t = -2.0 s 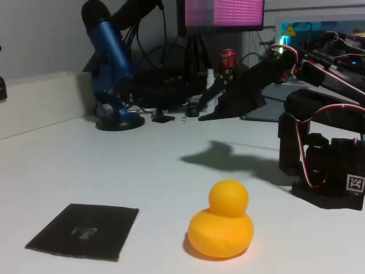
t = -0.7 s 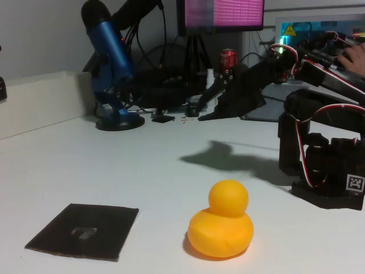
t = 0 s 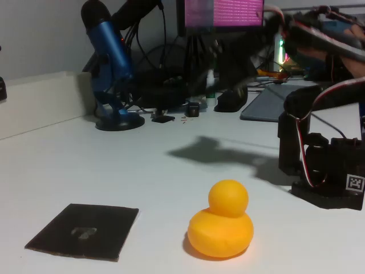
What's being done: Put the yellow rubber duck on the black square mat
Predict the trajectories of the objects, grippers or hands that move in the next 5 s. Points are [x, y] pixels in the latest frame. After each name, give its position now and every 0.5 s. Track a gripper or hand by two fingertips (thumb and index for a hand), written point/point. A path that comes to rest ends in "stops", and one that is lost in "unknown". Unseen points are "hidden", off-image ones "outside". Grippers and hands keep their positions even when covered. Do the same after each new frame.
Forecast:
human hand on the left: [299, 50]/[297, 43] [268, 25]/[263, 27] [273, 32]/[269, 37] [286, 29]/[278, 30] [288, 36]/[283, 31] [290, 39]/[286, 32] [297, 40]/[294, 37] [299, 40]/[295, 39] outside outside outside
human hand on the right: outside outside [327, 66]/[323, 79] [325, 72]/[324, 89] [329, 74]/[325, 90] [331, 75]/[327, 91] [336, 75]/[330, 91] [336, 75]/[331, 91] [334, 75]/[329, 91] [331, 74]/[327, 90] [330, 74]/[326, 90]
gripper: [190, 92]/[188, 90] [144, 50]/[143, 48] [151, 88]/[149, 86] [180, 91]/[178, 90] [173, 106]/[170, 105] [175, 113]/[172, 113] [203, 140]/[200, 141] [203, 141]/[195, 143] [205, 148]/[171, 158] [187, 176]/[151, 189] [190, 182]/[155, 198]

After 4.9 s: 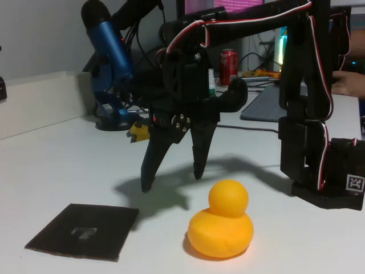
yellow rubber duck: [222, 221] [222, 221] [222, 221] [222, 221] [222, 221] [222, 221] [222, 221] [222, 221] [224, 218] [226, 214] [218, 202]
gripper: [190, 182]/[155, 198] [196, 184]/[162, 201] [216, 181]/[192, 205] [229, 174]/[207, 201] [228, 175]/[206, 201] [239, 184]/[222, 216] [239, 184]/[222, 216] [242, 190]/[227, 224] [242, 191]/[228, 225] [242, 191]/[235, 207] [240, 188]/[233, 203]

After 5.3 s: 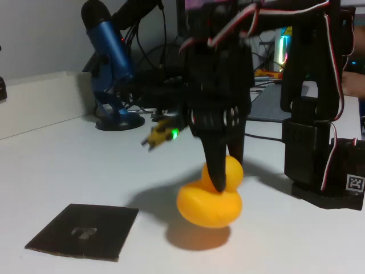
yellow rubber duck: [212, 194] [183, 178] [154, 163] [127, 154] [115, 170] [113, 182] [108, 186] [103, 189] [96, 194] [94, 197] [97, 194]
human hand on the left: outside outside outside [275, 42]/[270, 43] [273, 46]/[267, 49] [280, 47]/[274, 50] [281, 47]/[275, 51] [282, 48]/[276, 52] stops
human hand on the right: [333, 75]/[330, 90] [330, 75]/[328, 90] [328, 74]/[326, 90] [325, 74]/[324, 90] stops
gripper: [232, 178]/[224, 190] [193, 145]/[179, 149] [170, 125]/[153, 125] [149, 149]/[131, 152] [137, 162]/[118, 165] [138, 174]/[120, 179] [127, 182]/[108, 186] [127, 184]/[109, 189] [126, 193]/[107, 198] [122, 188]/[103, 193] [119, 183]/[100, 187]

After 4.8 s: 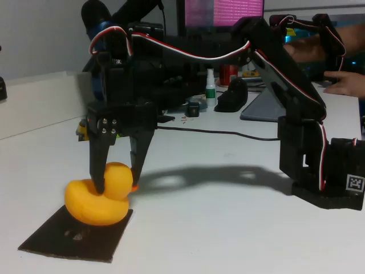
yellow rubber duck: [100, 195] [92, 193] [93, 195] [85, 203] stops
human hand on the left: [285, 47]/[278, 53] [283, 49]/[277, 54] [283, 49]/[277, 54] [283, 48]/[277, 53] [289, 37]/[283, 41] [300, 30]/[294, 32] [305, 34]/[299, 34] outside [290, 7]/[286, 11] [300, 10]/[291, 7] [297, 35]/[290, 32]
human hand on the right: [324, 74]/[323, 91] [324, 74]/[323, 91] [324, 74]/[323, 91] [323, 74]/[323, 91] [323, 74]/[323, 91] [324, 74]/[323, 91] [325, 74]/[324, 91] [327, 74]/[324, 91] [329, 75]/[324, 91] [333, 76]/[325, 91] outside
gripper: [125, 188]/[106, 192] [117, 186]/[97, 189] [118, 189]/[99, 193] [118, 189]/[85, 195] [112, 174]/[76, 178] [132, 103]/[97, 96] [158, 117]/[126, 118] [161, 87]/[150, 84] [162, 59]/[154, 55] [189, 39]/[183, 34] [189, 68]/[185, 62]

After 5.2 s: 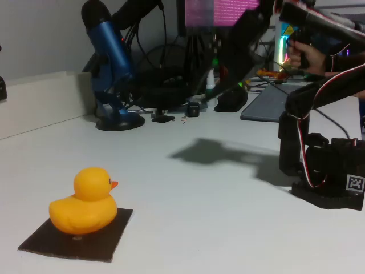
human hand on the left: [295, 45]/[289, 42] [296, 54]/[290, 51] [297, 61]/[291, 59] [297, 63]/[292, 61] [298, 70]/[292, 67] stops
gripper: [201, 104]/[196, 100] [212, 126]/[208, 121] [212, 125]/[207, 120] [212, 127]/[208, 122] [215, 135]/[211, 130] stops

